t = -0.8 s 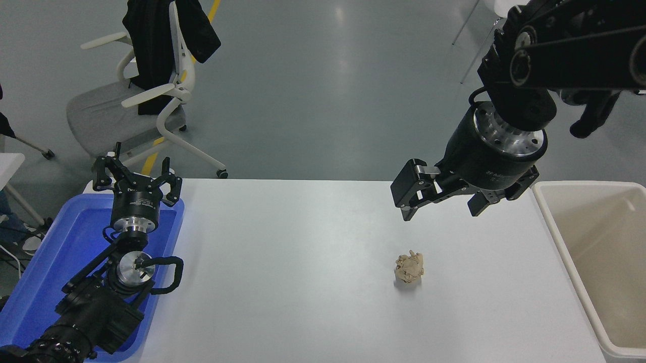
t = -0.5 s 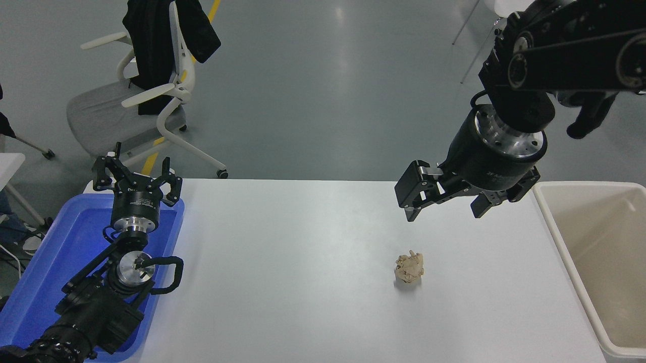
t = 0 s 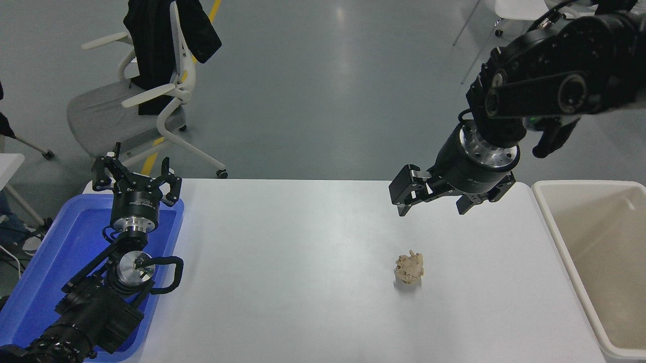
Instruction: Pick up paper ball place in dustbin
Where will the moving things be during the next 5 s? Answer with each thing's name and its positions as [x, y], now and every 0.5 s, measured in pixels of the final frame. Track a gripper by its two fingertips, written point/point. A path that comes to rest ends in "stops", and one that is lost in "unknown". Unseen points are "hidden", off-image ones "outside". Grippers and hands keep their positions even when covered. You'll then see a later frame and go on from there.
crumpled brown paper ball: [409, 268] [409, 268] [409, 268] [409, 268] [409, 268] [425, 251] [445, 228] [481, 185] [549, 171] [640, 192] [635, 237]
robot's right gripper: [402, 208]/[455, 207] [390, 220]/[432, 223] [390, 249]/[428, 249] [399, 263]/[435, 261] [402, 266]/[429, 264] [409, 264]/[409, 264] [443, 221]/[443, 221] [475, 166]/[475, 166] [539, 157]/[539, 157] outside [644, 231]/[644, 231]

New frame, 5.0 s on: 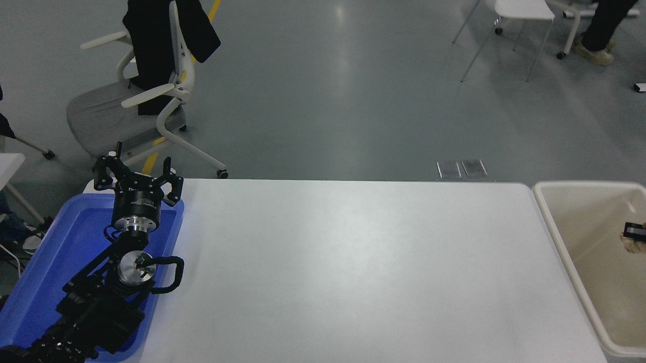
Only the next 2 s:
crumpled brown paper ball: [635, 240] [615, 248] hidden hidden hidden
robot's right gripper: [643, 232]/[643, 232] [602, 239]/outside [592, 227]/[635, 246] [517, 139]/[516, 175] [467, 112]/[433, 141]

